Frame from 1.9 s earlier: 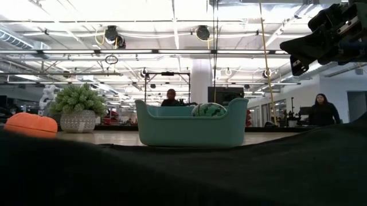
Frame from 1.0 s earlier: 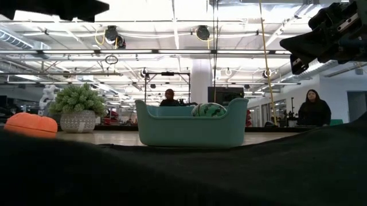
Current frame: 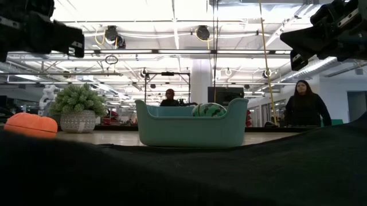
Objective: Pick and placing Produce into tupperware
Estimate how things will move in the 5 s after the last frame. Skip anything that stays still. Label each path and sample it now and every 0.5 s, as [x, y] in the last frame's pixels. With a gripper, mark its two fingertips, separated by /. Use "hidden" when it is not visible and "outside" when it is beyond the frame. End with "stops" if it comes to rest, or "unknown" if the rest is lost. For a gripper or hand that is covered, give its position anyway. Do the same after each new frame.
robot's left gripper: [79, 31]/[79, 31] [85, 41]/[85, 41] [88, 43]/[88, 43] [90, 45]/[90, 45] [91, 48]/[91, 48] [91, 50]/[91, 50] [92, 51]/[92, 51] [92, 52]/[91, 52] [92, 53]/[92, 53] [92, 54]/[92, 54] [92, 57]/[92, 57]
robot's right gripper: [281, 48]/[281, 48] [273, 46]/[273, 46] [252, 27]/[252, 27] [222, 14]/[222, 14] [204, 16]/[204, 16] [207, 28]/[207, 28] [207, 47]/[207, 47] [212, 48]/[212, 48] [216, 47]/[216, 49] [208, 41]/[210, 52] [205, 71]/[204, 79]

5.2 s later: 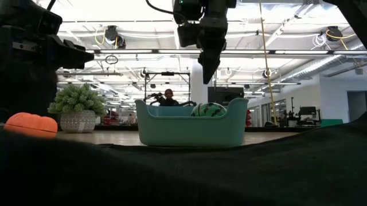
red toy bell pepper: hidden hidden hidden hidden hidden hidden hidden hidden [206, 64] [199, 39] [189, 31]
robot's right gripper: [205, 77]/[205, 86] [211, 100]/[212, 106] [209, 110]/[211, 115] [210, 118]/[212, 122] [213, 126]/[214, 129] [210, 126]/[211, 129] [210, 125]/[211, 128] [207, 96]/[209, 102] [204, 61]/[205, 70] [200, 35]/[202, 46] [189, 26]/[190, 41]

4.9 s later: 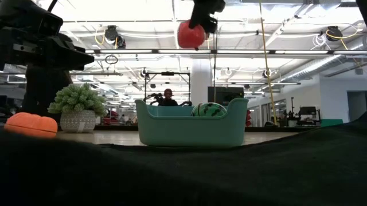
red toy bell pepper: [192, 34] [181, 19] [177, 16] [179, 29] [177, 43] [175, 72] [175, 91] [172, 95] [167, 96] [167, 103] [171, 113]
robot's left gripper: [92, 60]/[92, 60] [92, 60]/[92, 60] [92, 60]/[92, 60] [92, 60]/[92, 60] [92, 61]/[92, 61] [92, 65]/[92, 65] [91, 67]/[91, 67] stops
robot's right gripper: [191, 30]/[192, 43] [183, 11]/[183, 30] [177, 2]/[176, 24] [180, 19]/[179, 39] [173, 32]/[171, 50] [179, 66]/[168, 75] [185, 84]/[163, 84] [174, 93]/[157, 90] [169, 95]/[155, 93] [171, 106]/[156, 102] [175, 119]/[161, 112]

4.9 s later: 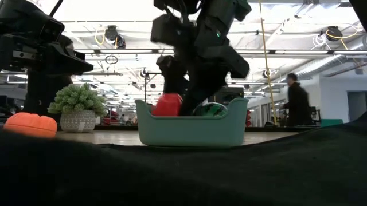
red toy bell pepper: [170, 112] [172, 117] [175, 117] [178, 118] stops
teal plastic tub: [192, 125] [192, 125] [196, 125] [200, 125] stops
green toy watermelon: [211, 117] [215, 117] [219, 117] [224, 117] stops
robot's left gripper: [91, 69]/[91, 69] [91, 69]/[91, 69] [91, 69]/[91, 69] [91, 69]/[91, 69] [91, 69]/[91, 69] [91, 69]/[91, 69] [91, 70]/[91, 70] [91, 70]/[91, 70] [91, 70]/[91, 70] [99, 62]/[99, 62] [99, 59]/[99, 59]
robot's right gripper: [171, 113]/[158, 107] [174, 121]/[160, 114] [173, 127]/[160, 121] [174, 128]/[162, 122] [178, 132]/[164, 125] [178, 125]/[165, 119] [174, 95]/[163, 93] [163, 88]/[160, 87] [177, 93]/[177, 93] [189, 53]/[189, 53] [210, 10]/[210, 10]

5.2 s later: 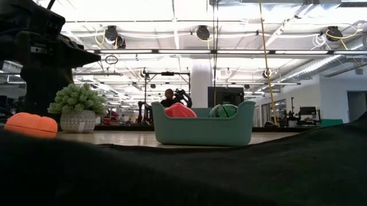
robot's left gripper: [99, 59]/[99, 59] [98, 58]/[98, 58] [96, 56]/[96, 56] [96, 56]/[96, 56] [96, 56]/[96, 56] [97, 56]/[96, 56] [97, 56]/[96, 56] [98, 32]/[98, 32] [99, 24]/[99, 24] [90, 23]/[90, 23] [73, 31]/[73, 31]
robot's right gripper: outside outside outside [278, 21]/[278, 21] [278, 33]/[278, 33] [279, 34]/[279, 34] [279, 48]/[279, 48] [279, 51]/[279, 51] [279, 56]/[279, 56] stops

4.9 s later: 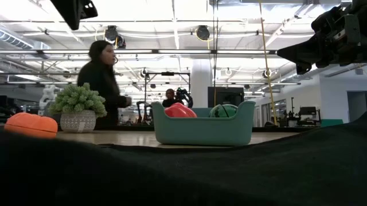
robot's left gripper: [76, 29]/[76, 29] [65, 31]/[61, 29] [87, 32]/[59, 18] [90, 49]/[49, 31] [82, 81]/[32, 69] [72, 102]/[13, 92] [64, 122]/[3, 120] [59, 134]/outside [57, 139]/outside [49, 139]/outside [49, 139]/outside
robot's right gripper: [279, 56]/[279, 56] [279, 59]/[279, 59] [279, 60]/[279, 60] [279, 61]/[279, 61] [279, 63]/[279, 63] stops

